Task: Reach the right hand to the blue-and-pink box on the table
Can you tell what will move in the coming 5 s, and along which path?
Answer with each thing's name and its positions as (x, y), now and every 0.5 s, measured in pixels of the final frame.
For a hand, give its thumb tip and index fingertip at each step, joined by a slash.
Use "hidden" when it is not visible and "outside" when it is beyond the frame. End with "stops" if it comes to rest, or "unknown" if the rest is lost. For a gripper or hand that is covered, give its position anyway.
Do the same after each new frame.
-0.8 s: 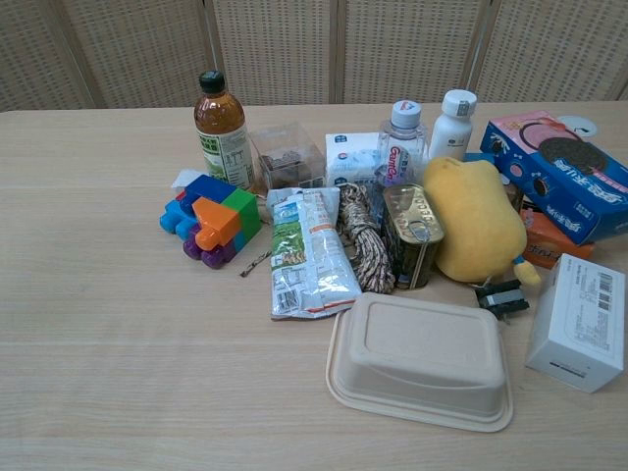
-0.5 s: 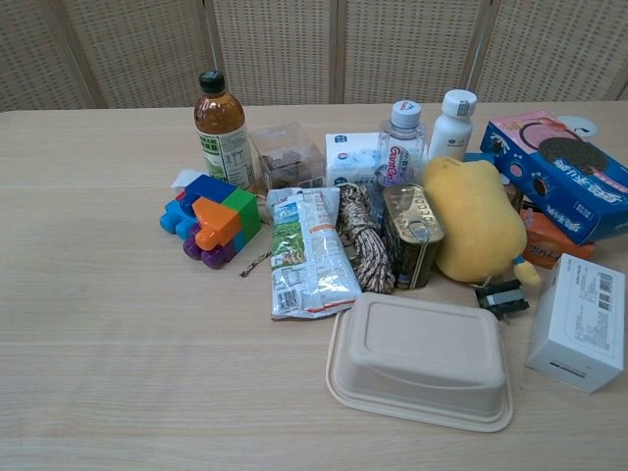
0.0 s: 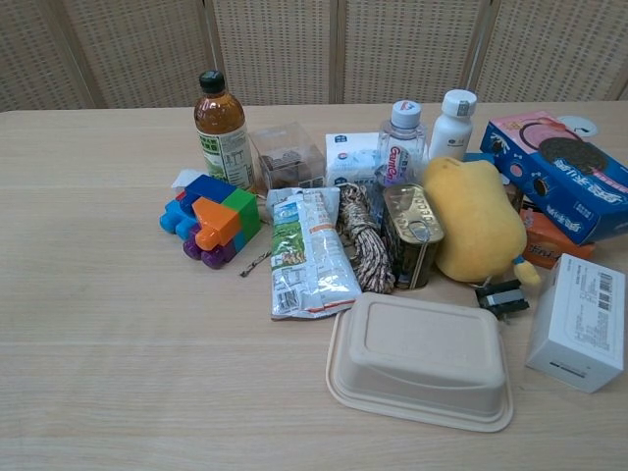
blue-and-pink cookie box: (562, 175) (562, 175) (562, 175) (562, 175) (560, 173) (559, 172) (560, 171) (561, 169) (568, 157) (587, 103) (603, 44)
five-fingered robot hand: outside outside outside (592, 192)/(616, 115) (575, 190)/(600, 126) (561, 191)/(587, 127) (554, 194)/(584, 125) (556, 199)/(587, 131) (570, 193)/(600, 120) (600, 143)/(621, 63) (614, 89)/(626, 5)

